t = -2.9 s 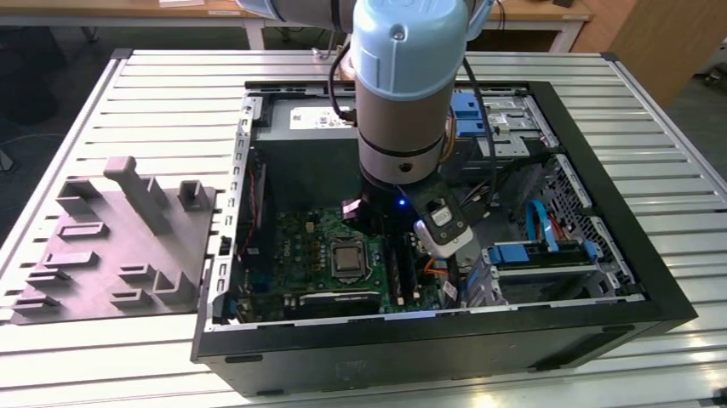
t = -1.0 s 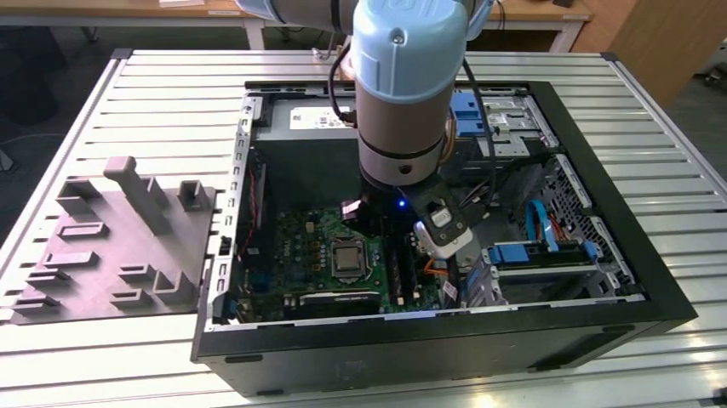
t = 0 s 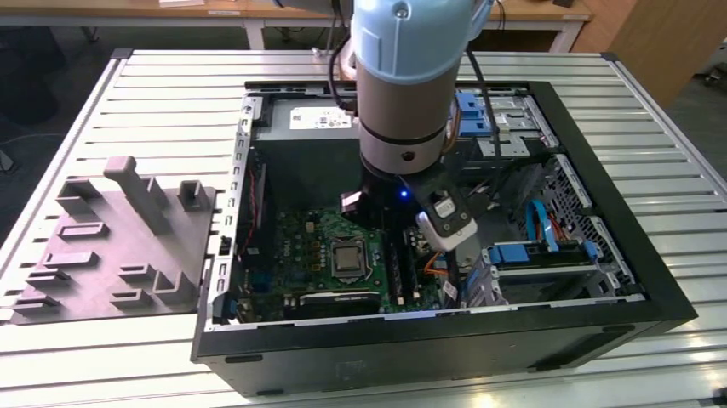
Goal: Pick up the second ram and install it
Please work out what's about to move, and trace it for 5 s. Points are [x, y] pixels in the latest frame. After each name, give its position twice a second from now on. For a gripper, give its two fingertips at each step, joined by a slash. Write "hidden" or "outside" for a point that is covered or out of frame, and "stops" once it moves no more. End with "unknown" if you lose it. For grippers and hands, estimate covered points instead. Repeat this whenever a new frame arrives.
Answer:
gripper: [399, 244]/[393, 245] [400, 239]/[394, 239] [401, 235]/[395, 236] [401, 235]/[395, 236] [400, 236]/[395, 236] [398, 236]/[397, 236] [398, 236]/[397, 236] [398, 236]/[397, 236] [397, 234]/[397, 234] [396, 230]/[396, 230] [397, 226]/[397, 226]

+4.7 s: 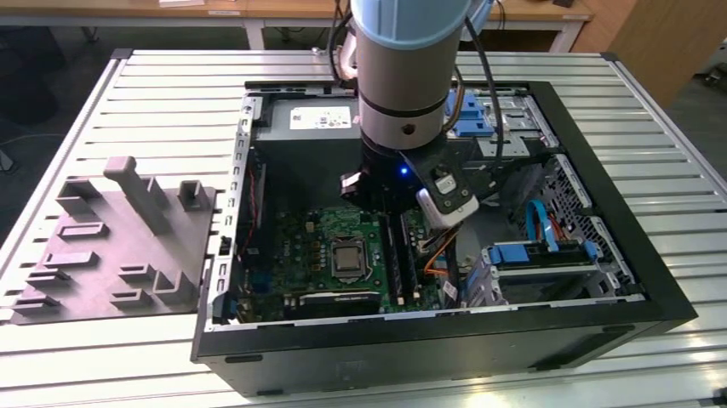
gripper: [396, 228]/[396, 228] [398, 226]/[398, 226] [397, 221]/[397, 221] [396, 214]/[396, 214] [394, 213]/[393, 213] [392, 214]/[392, 214] stops

